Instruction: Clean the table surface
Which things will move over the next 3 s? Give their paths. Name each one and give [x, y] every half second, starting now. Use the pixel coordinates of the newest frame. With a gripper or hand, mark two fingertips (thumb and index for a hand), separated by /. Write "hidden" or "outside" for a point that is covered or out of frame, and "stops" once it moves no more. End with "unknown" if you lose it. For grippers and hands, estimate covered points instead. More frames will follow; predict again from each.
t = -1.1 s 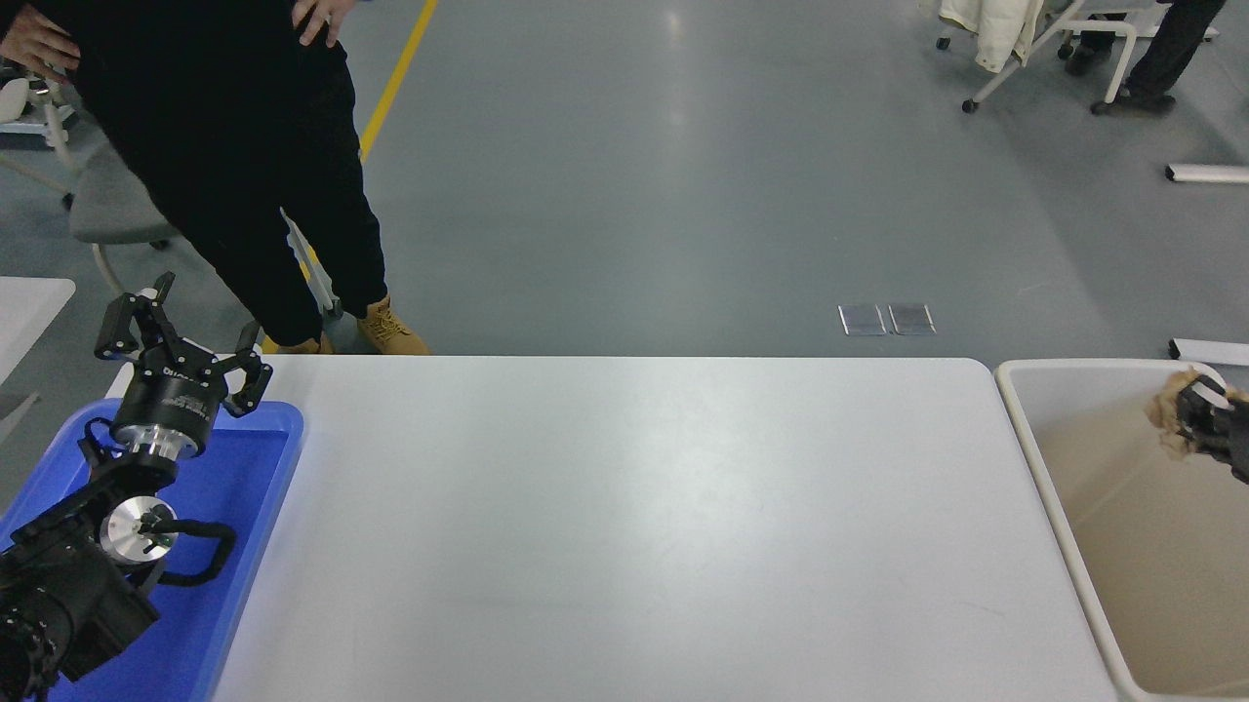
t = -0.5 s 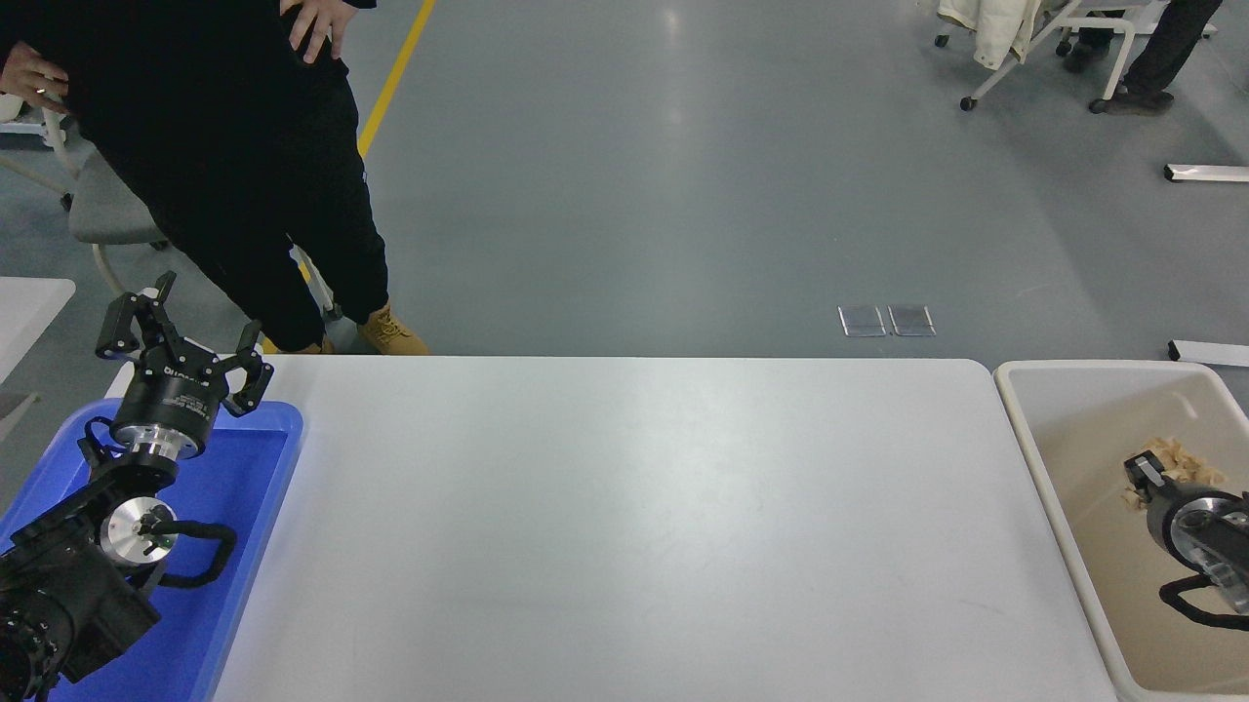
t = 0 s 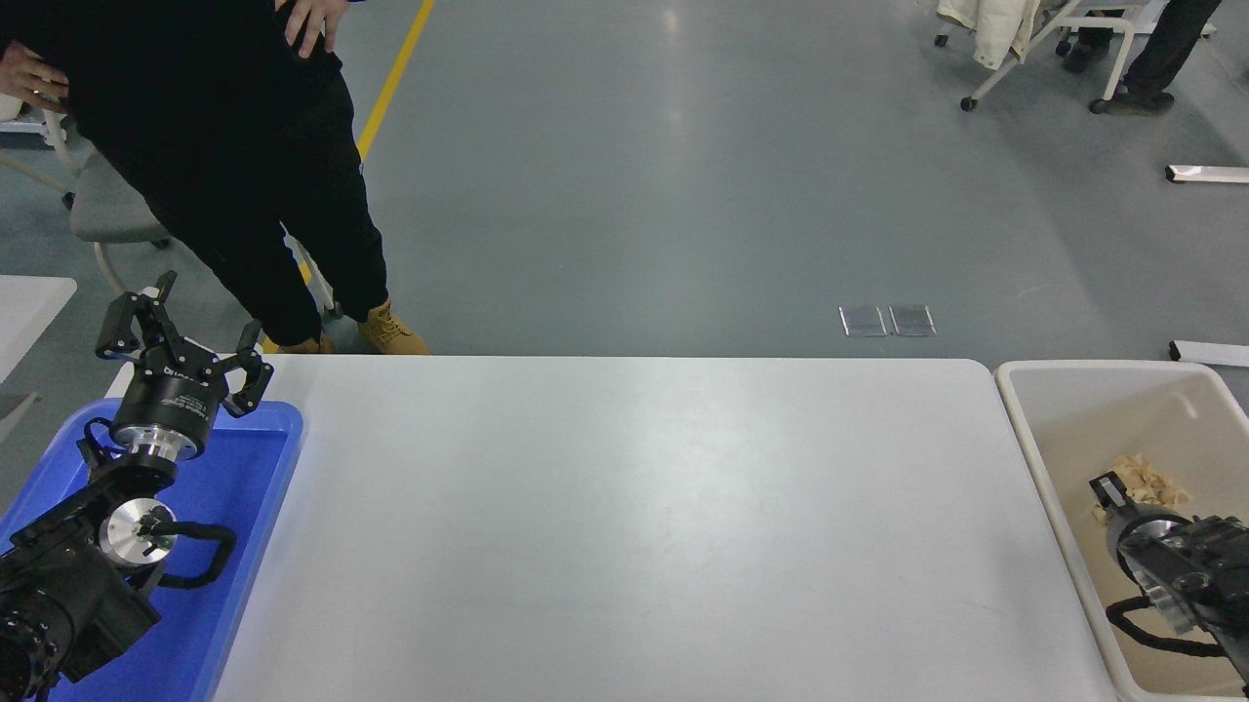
crumpled brown paper: [1140, 491] [1138, 493] [1103, 505] hidden hidden hidden hidden
left hand: [62, 72]/[66, 94] [55, 72]/[59, 92] [52, 73]/[59, 93] [51, 74]/[59, 96] outside [199, 162]/[181, 175] [497, 226]/[489, 243]
right hand: [277, 8]/[289, 43] [269, 6]/[281, 43] [270, 6]/[280, 41] [271, 10]/[282, 43] [333, 20]/[349, 45] [490, 23]/[507, 37] [671, 72]/[687, 98]
robot's right gripper: [1115, 506]/[1115, 506] [1092, 478]/[1138, 545] [1124, 475]/[1159, 547] [1219, 435]/[1236, 512] [1129, 320]/[1103, 395] [999, 310]/[941, 368] [954, 277]/[892, 331]

